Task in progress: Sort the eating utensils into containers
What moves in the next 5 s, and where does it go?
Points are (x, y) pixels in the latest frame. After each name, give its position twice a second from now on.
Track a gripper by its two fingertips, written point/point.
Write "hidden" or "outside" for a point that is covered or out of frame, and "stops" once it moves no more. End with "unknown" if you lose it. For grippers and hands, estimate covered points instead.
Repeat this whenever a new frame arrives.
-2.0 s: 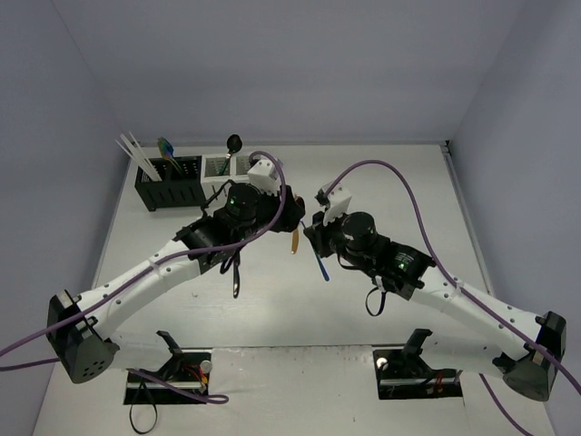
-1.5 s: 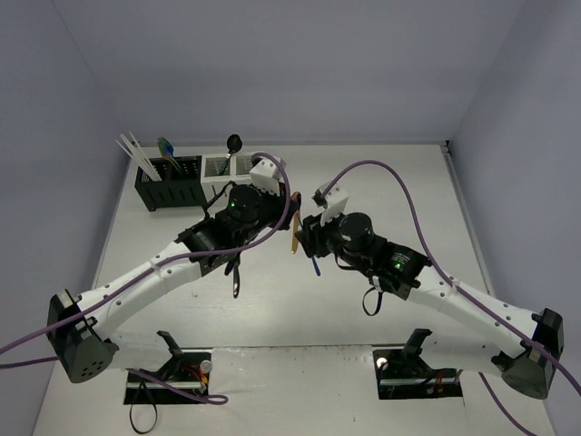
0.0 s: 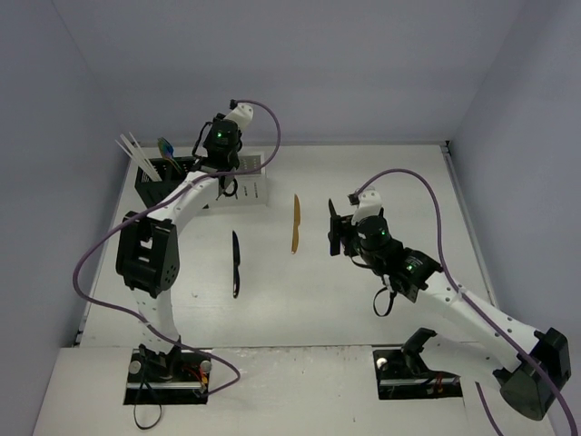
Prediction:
black knife: (340, 227) (340, 227) (340, 227) (340, 227) (338, 228) (335, 229) (302, 221) (291, 229) (282, 218) (277, 212) hidden
robot's left gripper: (212, 132)/(217, 134) (198, 132)/(219, 135) (199, 181)/(230, 182) (202, 235)/(232, 236) (202, 235)/(232, 236) (214, 234)/(242, 234) (255, 218)/(278, 213) (272, 203)/(290, 200) (283, 203)/(285, 202) (257, 154)/(259, 154) (254, 125)/(257, 126)
robot's right gripper: (330, 233)/(356, 228) (332, 241)/(358, 236) (337, 235)/(354, 233) (335, 235)/(347, 233) (337, 231)/(342, 230) (337, 235)/(341, 234) (302, 226)/(306, 224) (290, 231)/(293, 229) (287, 231)/(292, 228) (294, 235)/(318, 220) (308, 241)/(333, 229)

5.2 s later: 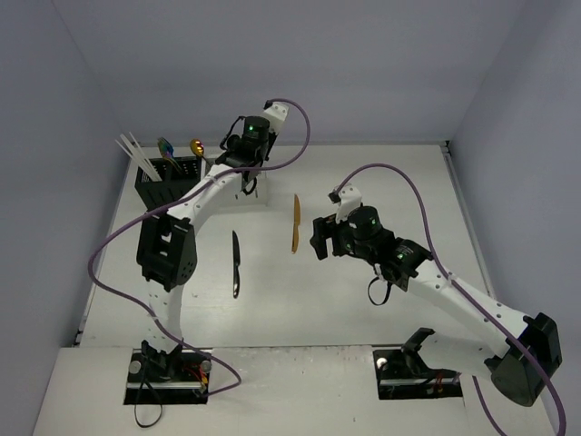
dark steel knife: (236, 263) (236, 263) (236, 263) (236, 263) (236, 263) (236, 256) (235, 235) (243, 166) (255, 137) (256, 149) hidden
robot's left gripper: (258, 140)/(261, 141) (244, 140)/(264, 147) (214, 199)/(237, 201) (217, 258)/(234, 258) (228, 266)/(241, 265) (231, 266)/(238, 266) (231, 255)/(235, 255) (243, 155)/(248, 156) (257, 137)/(260, 139) (251, 155)/(254, 157) (240, 147)/(257, 154)
robot's right gripper: (312, 240)/(337, 229) (314, 241)/(339, 231) (315, 243)/(340, 234) (317, 248)/(342, 239) (317, 248)/(342, 240) (317, 248)/(342, 240) (318, 250)/(343, 242) (319, 249)/(344, 240) (321, 251)/(346, 242) stops

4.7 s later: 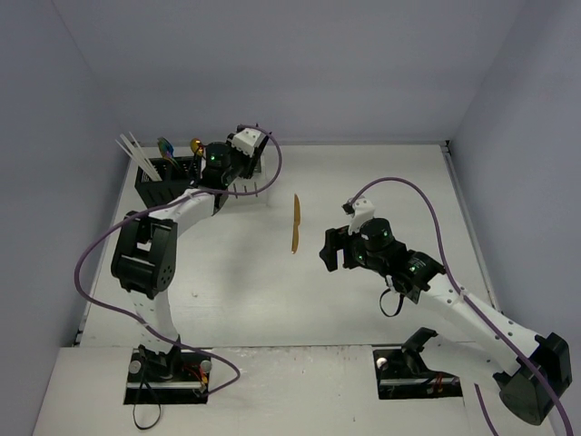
gold knife: (296, 223) (296, 223) (296, 223) (296, 223) (296, 223) (296, 218) (293, 201) (266, 148) (253, 135) (253, 150) (254, 157)
robot's left gripper: (246, 151)/(257, 158) (254, 152)/(276, 160) (280, 213)/(301, 217) (285, 229)/(303, 233) (286, 229)/(297, 230) (292, 224)/(296, 224) (285, 224)/(290, 225) (268, 150)/(273, 151) (248, 142)/(252, 144) (249, 150)/(253, 151) (237, 150)/(254, 155)
robot's right gripper: (321, 253)/(346, 244) (322, 252)/(348, 244) (328, 252)/(355, 247) (334, 258)/(360, 254) (334, 259)/(361, 255) (335, 260)/(361, 255) (335, 260)/(361, 255) (335, 260)/(361, 255) (335, 260)/(361, 256) (333, 263)/(359, 258) (332, 258)/(359, 253)

